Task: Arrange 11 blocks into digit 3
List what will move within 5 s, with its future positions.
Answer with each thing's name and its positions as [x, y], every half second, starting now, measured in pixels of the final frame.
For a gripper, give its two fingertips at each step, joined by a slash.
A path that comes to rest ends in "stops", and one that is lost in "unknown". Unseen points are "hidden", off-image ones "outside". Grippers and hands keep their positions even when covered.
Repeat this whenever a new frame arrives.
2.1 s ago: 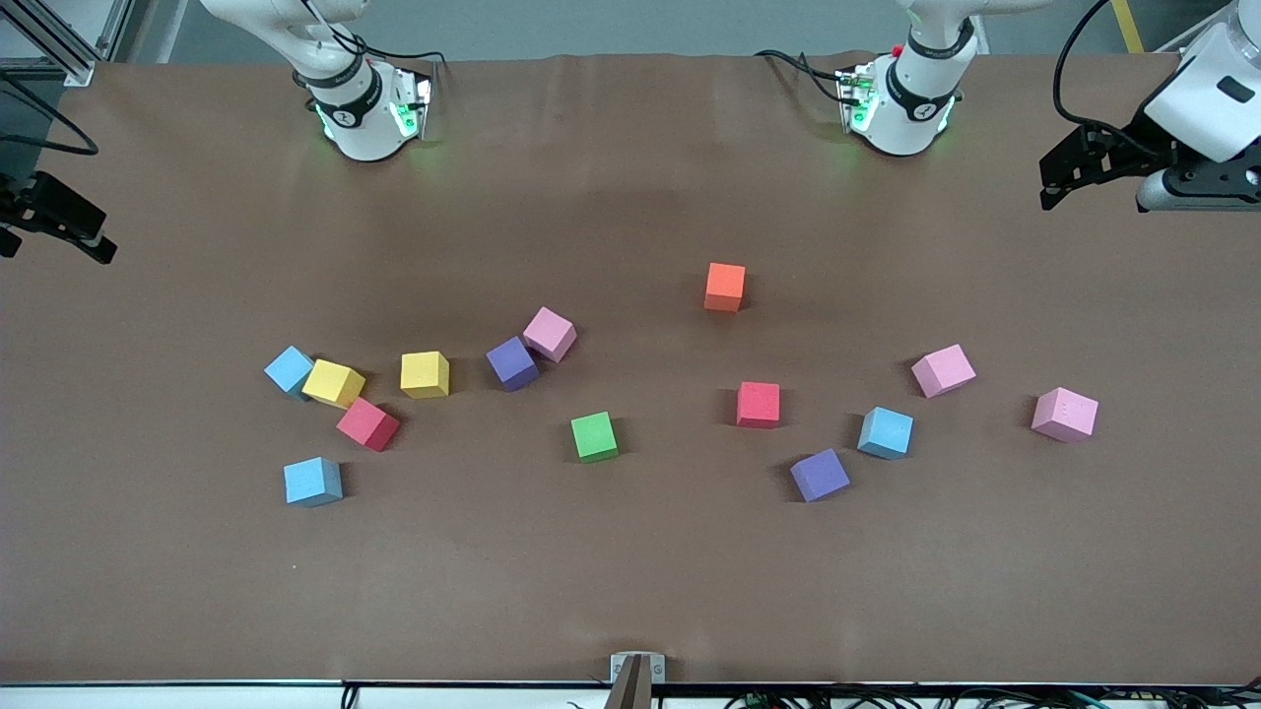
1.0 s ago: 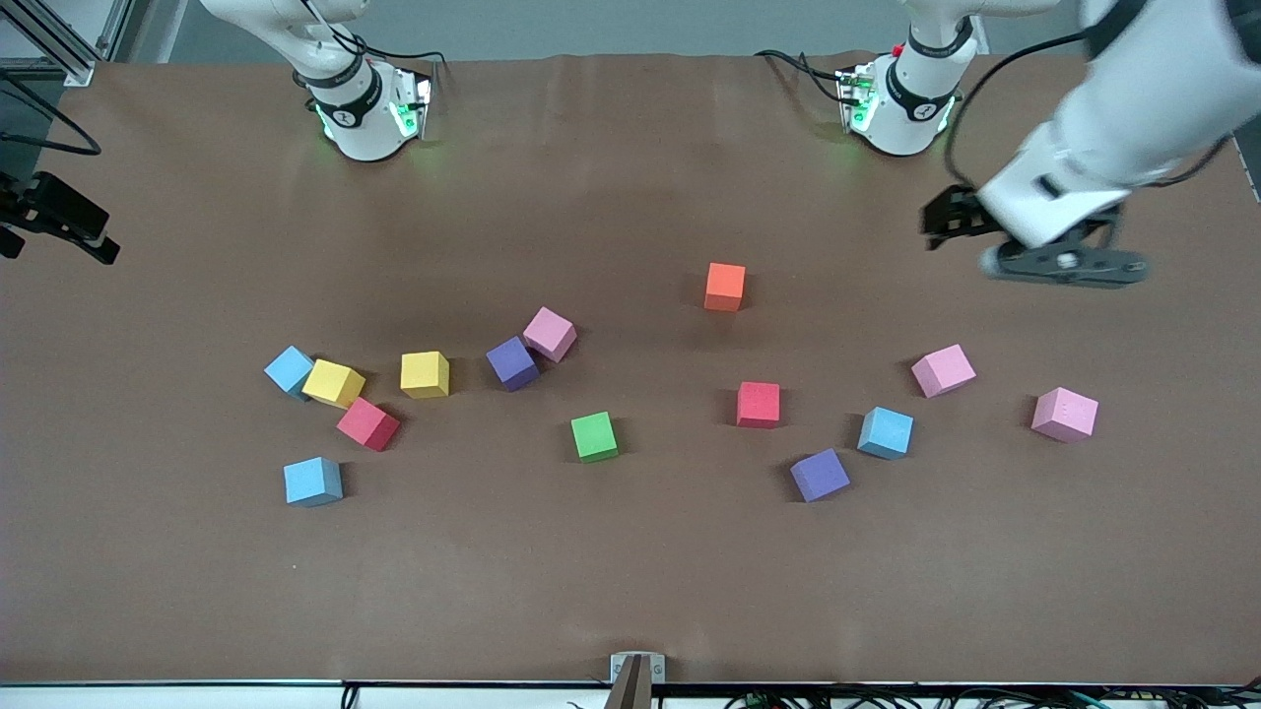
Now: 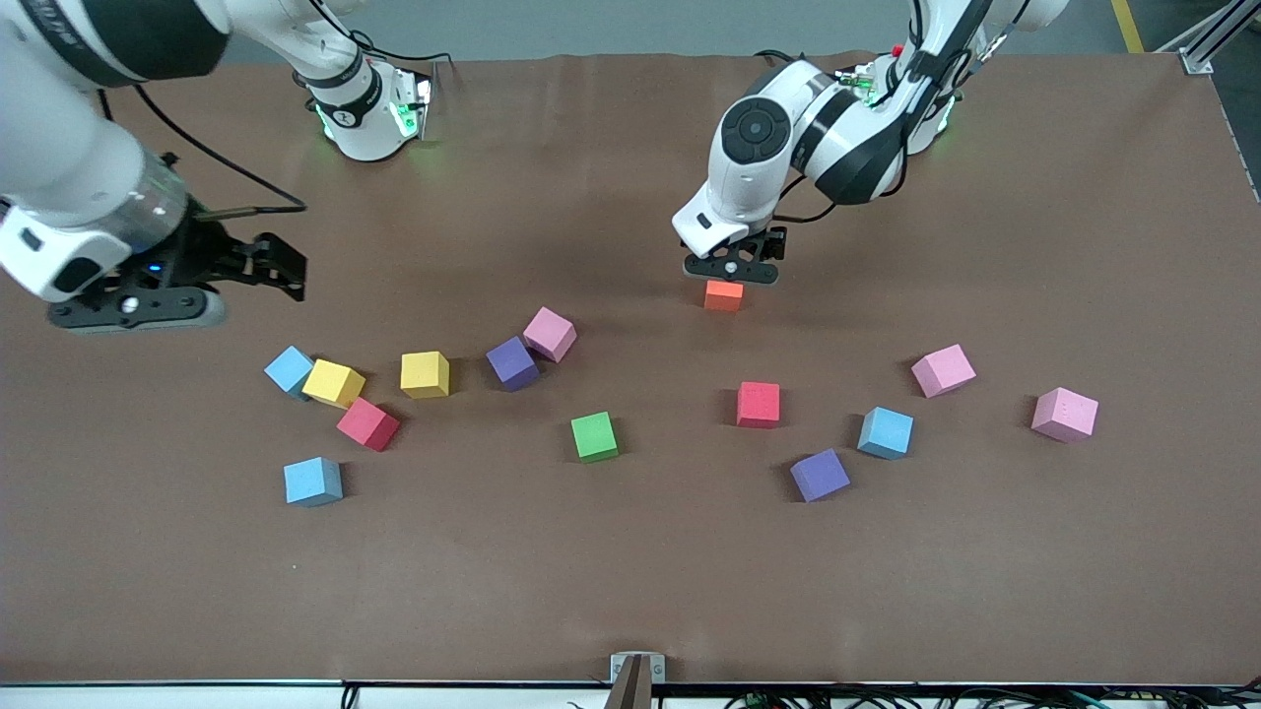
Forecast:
orange block: [725, 288] [725, 288] [725, 288] [709, 293] [688, 299] [663, 293] [644, 287] [638, 277] stops
robot's left gripper: [702, 255]/[756, 261] [698, 263]/[746, 270] [702, 270]/[746, 276] [708, 277]/[738, 282] [675, 283]/[703, 285] [648, 278]/[676, 278] [628, 276]/[655, 275] [624, 261]/[651, 261] [623, 257]/[655, 258] [612, 260]/[660, 260] [630, 286]/[683, 277]
robot's right gripper: [215, 300]/[295, 293] [347, 273]/[416, 287] [435, 275]/[491, 303] [485, 302]/[528, 335] [516, 302]/[558, 333] [526, 302]/[566, 331] [531, 311]/[569, 339] [532, 316]/[570, 343] [537, 320]/[565, 341] [544, 327]/[568, 344] [533, 319]/[558, 338]

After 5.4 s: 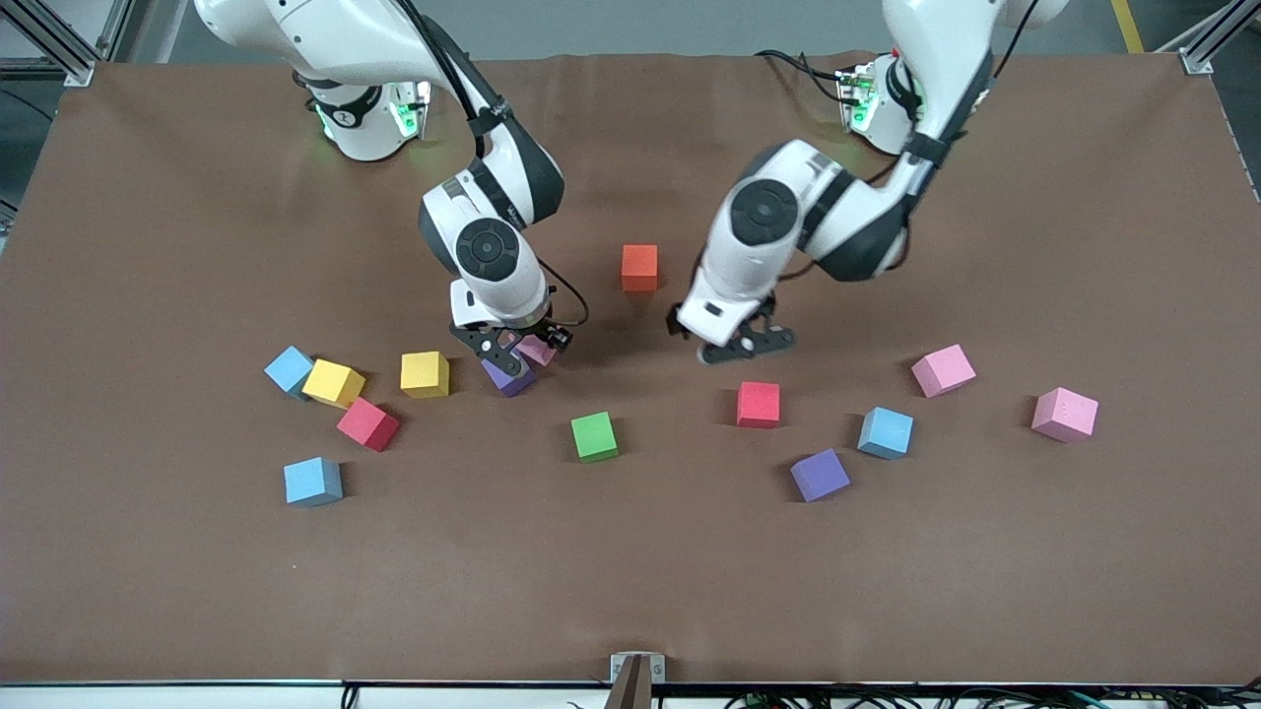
pink block: [538, 341] [540, 334] [541, 326] [554, 315] [570, 302] [586, 289] [595, 279] [599, 274] stops
red block: [759, 404] [759, 404] [759, 404] [755, 402] [750, 400] [746, 398] [718, 354] [699, 314] [694, 290] [688, 275] [679, 270]
robot's left gripper: [686, 335]/[741, 324] [742, 389]/[798, 382] [740, 416]/[793, 413] [732, 410]/[782, 408] [739, 410]/[772, 408] [739, 408]/[768, 396] [704, 368]/[722, 343] [695, 313]/[697, 285] [697, 296]/[693, 268] [690, 283]/[686, 256] [682, 283]/[678, 256]
robot's right gripper: [528, 325]/[553, 343] [525, 320]/[551, 339] [533, 310]/[560, 329] [555, 291]/[578, 313] [575, 278]/[589, 303] [593, 272]/[595, 300] [600, 263]/[599, 290] [608, 257]/[606, 285] stops

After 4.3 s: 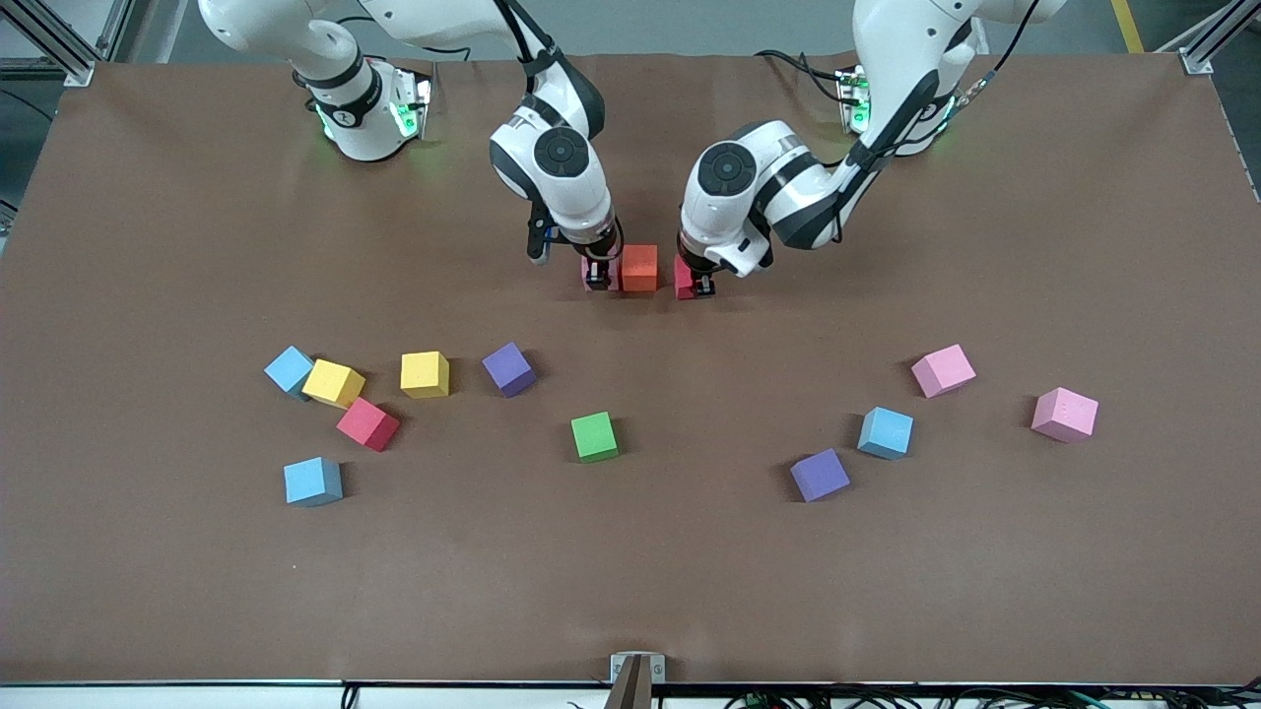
robot's left gripper: [695, 290]/[691, 263] [685, 283]/[681, 256] [681, 282]/[677, 255] [677, 278]/[674, 252] [677, 278]/[674, 252] [677, 278]/[673, 252] [675, 280]/[672, 253] [675, 280]/[671, 253] [675, 287]/[670, 243] stops
robot's right gripper: [606, 255]/[605, 283] [607, 255]/[606, 283] [608, 255]/[607, 282] [609, 255]/[608, 282] [608, 242]/[606, 287] [596, 221]/[601, 268] [523, 236]/[559, 275] [462, 301]/[518, 302] [473, 364]/[521, 336] [480, 380]/[524, 350] [490, 381]/[531, 352]

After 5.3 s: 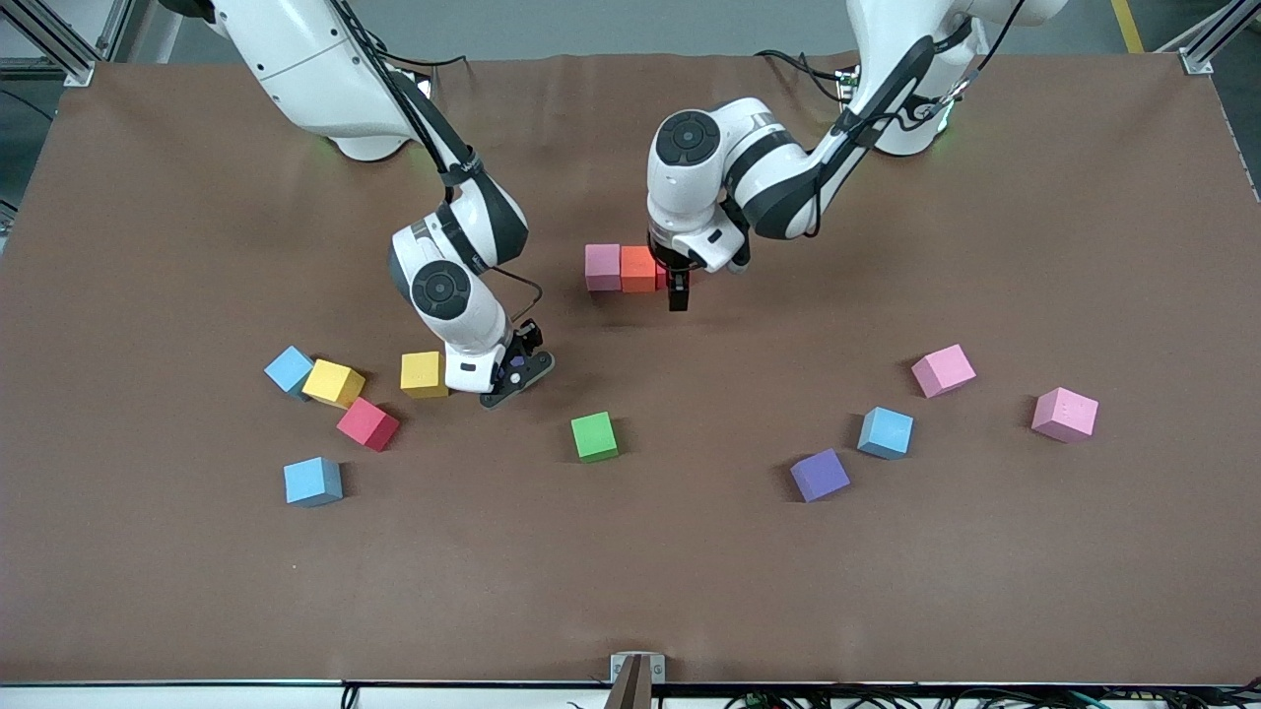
purple block: [512, 366] [541, 350] [575, 324] [594, 308] stops
robot's left gripper: [675, 305]/[672, 258] [713, 349]/[718, 301] [762, 378]/[778, 330] [817, 412]/[841, 364] [867, 435]/[898, 388] [882, 450]/[919, 406] [880, 458]/[919, 417] [874, 464]/[913, 424] [855, 472]/[897, 438] [813, 493]/[859, 465] [812, 496]/[858, 470]
robot's right gripper: [499, 377]/[527, 357] [531, 353]/[561, 344] [571, 324]/[602, 319] [578, 314]/[609, 311] [585, 311]/[615, 308] [586, 311]/[615, 308] [587, 309]/[616, 306] [588, 308]/[617, 304] [588, 307]/[619, 303] [580, 319]/[631, 314] [482, 350]/[538, 348]

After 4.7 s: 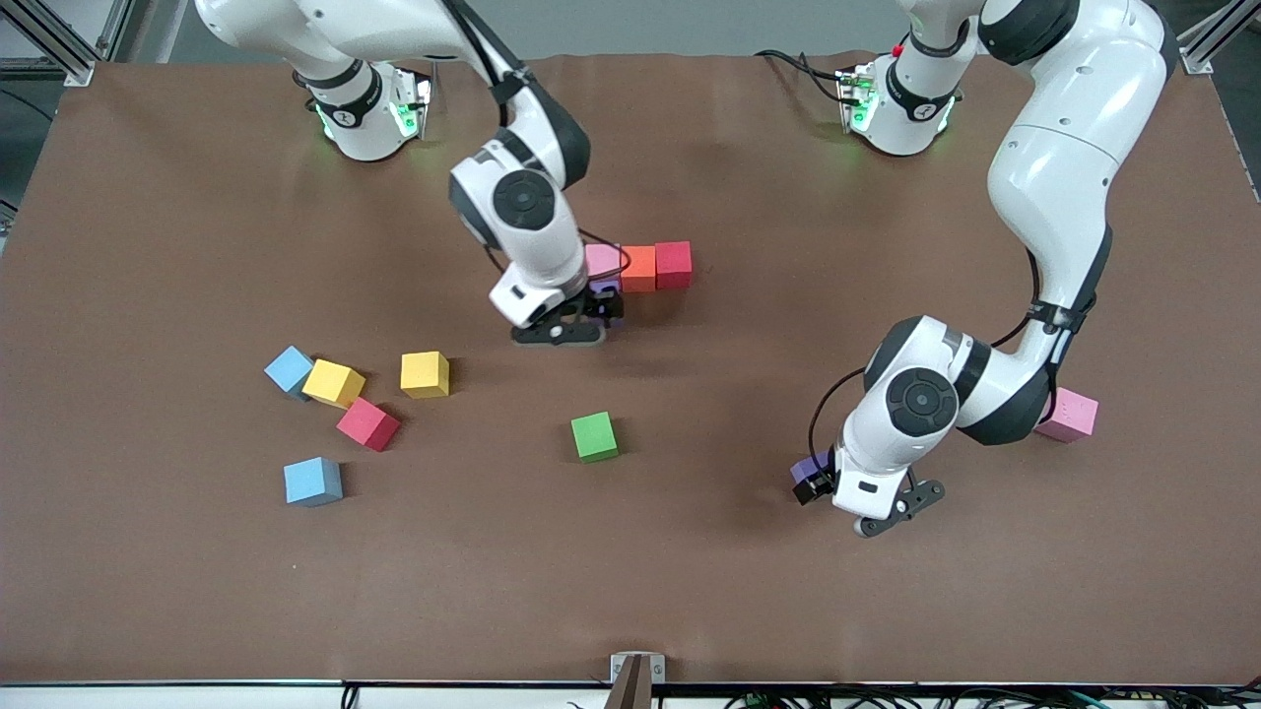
purple block: [820, 475] [820, 475] [820, 475] [839, 461] [860, 445] [875, 426] [856, 413] [841, 406] [839, 405] [837, 405] [821, 398]
yellow block: [424, 374] [424, 374] [424, 374] [426, 374] [428, 373] [447, 369] [533, 351] [587, 349] [605, 346] stops
robot's left gripper: [810, 496]/[857, 470] [808, 493]/[854, 468] [804, 490]/[843, 468] [819, 484]/[847, 466] [855, 466]/[885, 445] [870, 436]/[903, 416] [847, 420]/[880, 403] [831, 414]/[865, 398] [827, 413]/[860, 395] [834, 415]/[868, 398] [820, 410]/[850, 388]
robot's right gripper: [550, 325]/[604, 324] [424, 372]/[480, 367] [390, 373]/[443, 368] [387, 377]/[439, 371] [400, 379]/[449, 373] [428, 373]/[460, 369] [518, 350]/[552, 346] [576, 354]/[609, 350] [592, 351]/[624, 346] stops

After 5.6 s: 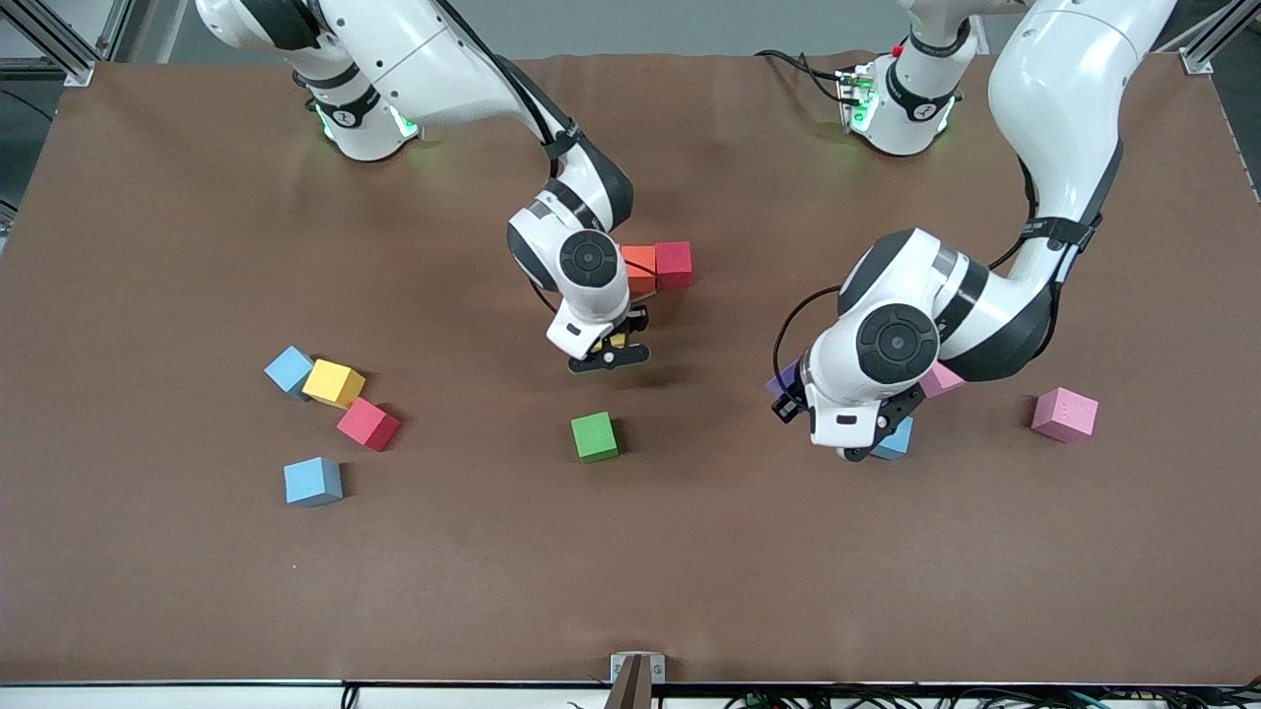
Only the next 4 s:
purple block: [794, 386] [768, 380] [741, 374] [717, 366] [697, 353] [677, 341] [665, 335] [654, 331] [647, 329]
robot's left gripper: [786, 401]/[812, 376] [769, 403]/[790, 375] [751, 402]/[760, 369] [716, 380]/[712, 348] [695, 363]/[687, 334] [676, 350]/[671, 321] [668, 344]/[664, 315] [661, 343]/[657, 314] [652, 338]/[648, 309]
robot's right gripper: [592, 339]/[624, 334] [576, 335]/[623, 330] [557, 366]/[612, 363] [572, 416]/[626, 404] [563, 442]/[615, 424] [573, 443]/[623, 424] [584, 441]/[616, 429] [574, 426]/[605, 417] [582, 409]/[613, 402]

